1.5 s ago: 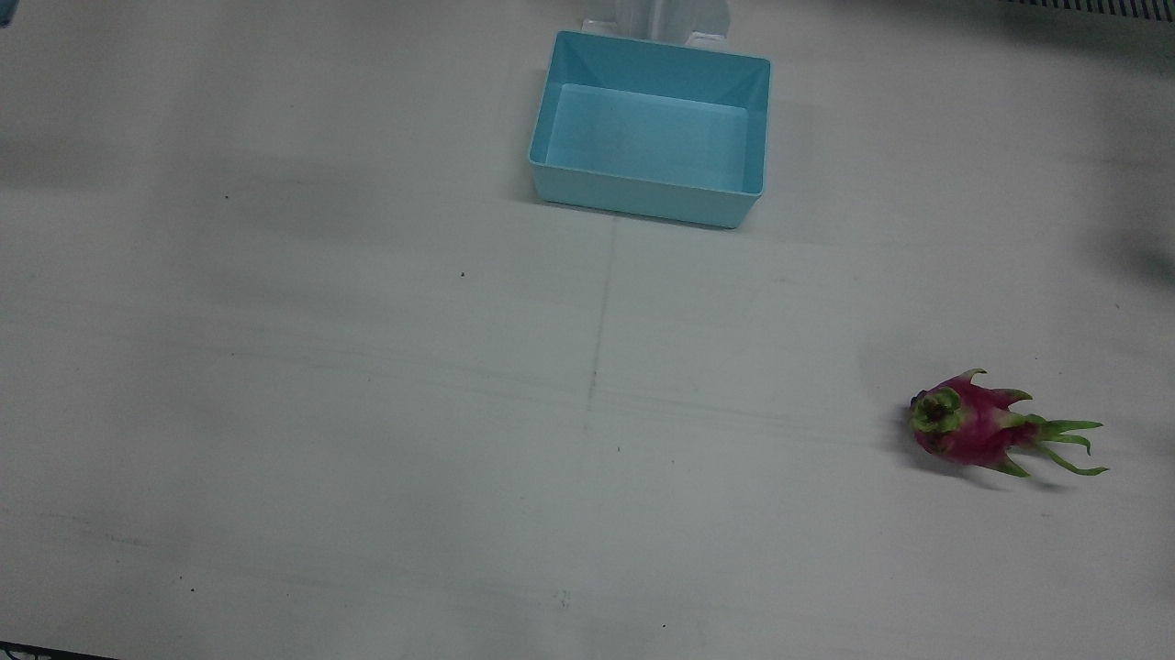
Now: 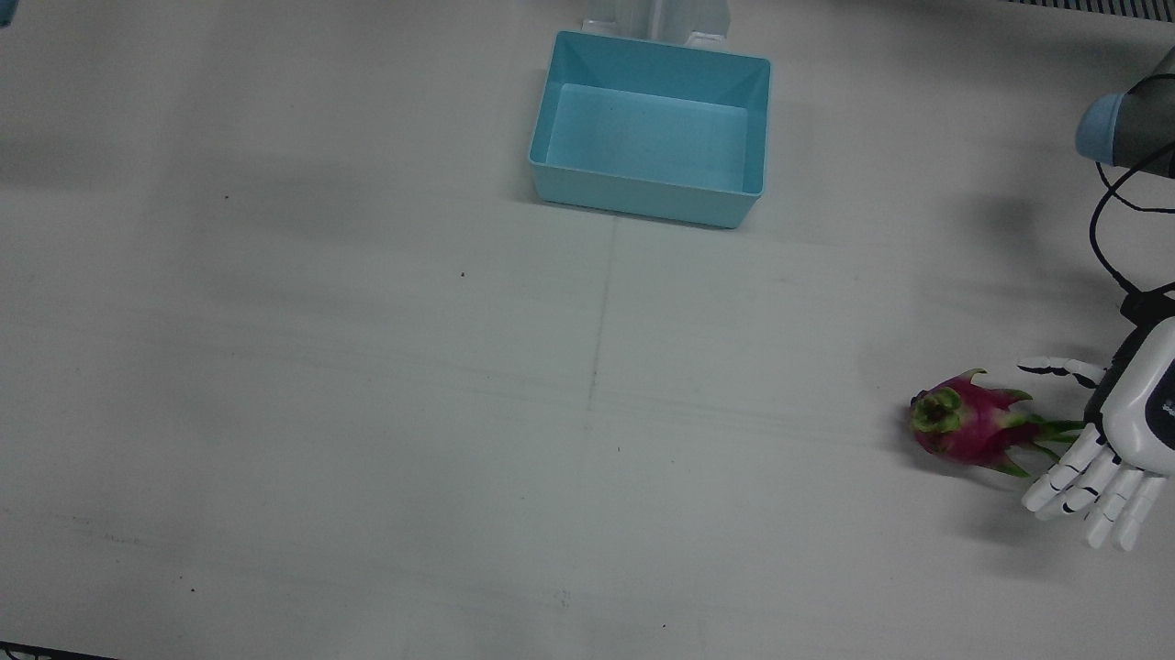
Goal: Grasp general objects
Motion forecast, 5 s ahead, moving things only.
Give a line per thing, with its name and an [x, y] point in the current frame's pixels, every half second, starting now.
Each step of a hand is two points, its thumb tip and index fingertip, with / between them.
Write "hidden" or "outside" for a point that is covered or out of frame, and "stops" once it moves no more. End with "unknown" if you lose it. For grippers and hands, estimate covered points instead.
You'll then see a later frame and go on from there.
pink dragon fruit: [982, 425] [981, 423] [980, 421] [971, 417] [922, 399] [873, 375] [826, 299] [777, 237] [727, 192] [677, 148] [667, 116]
white robot hand: [1021, 365]/[1026, 504] [1015, 373]/[1007, 490] [1009, 380]/[988, 476] [996, 383]/[964, 461] [935, 359]/[912, 442] [879, 331]/[859, 417] [851, 267]/[801, 339] [816, 215]/[747, 276] [771, 178]/[696, 231] [726, 141]/[645, 186] [714, 108]/[633, 155]

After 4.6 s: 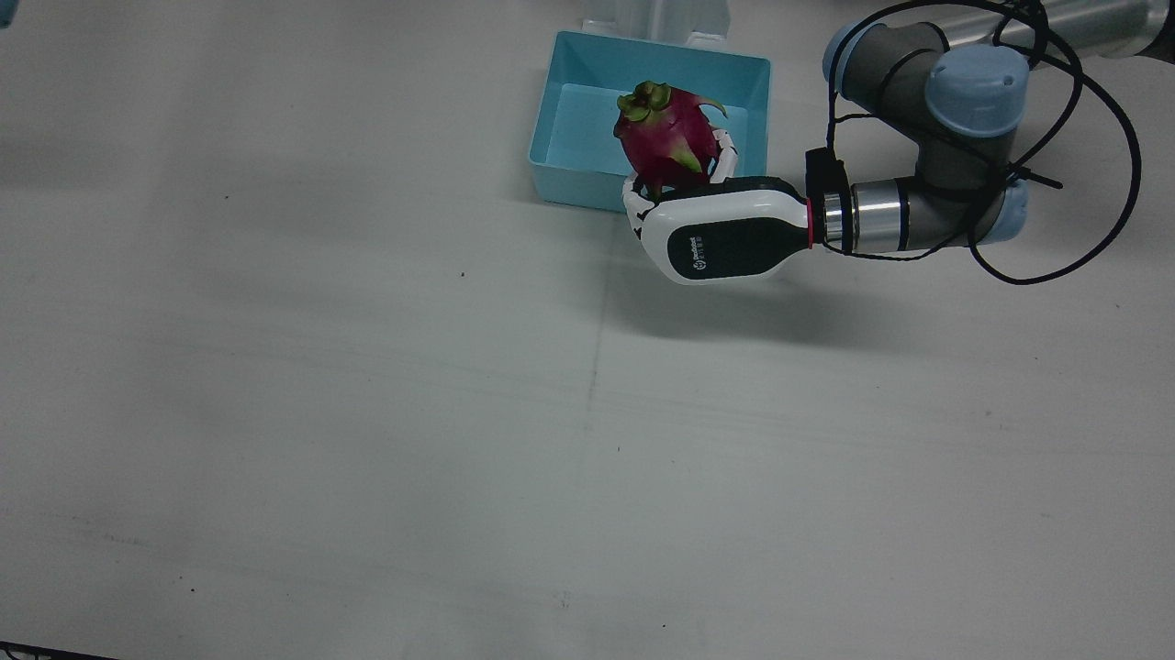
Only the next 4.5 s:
pink dragon fruit: [668, 139] [667, 111] [673, 89] [686, 72] [690, 70] [677, 101] [665, 128] stops
white robot hand: [718, 134]/[635, 178] [713, 102]/[633, 150] [724, 74]/[637, 127] [748, 51]/[646, 109] [767, 38]/[646, 109] [776, 49]/[628, 144] [794, 68]/[624, 188] [914, 183]/[780, 337] [1035, 297]/[937, 487] [1103, 363]/[1026, 572]

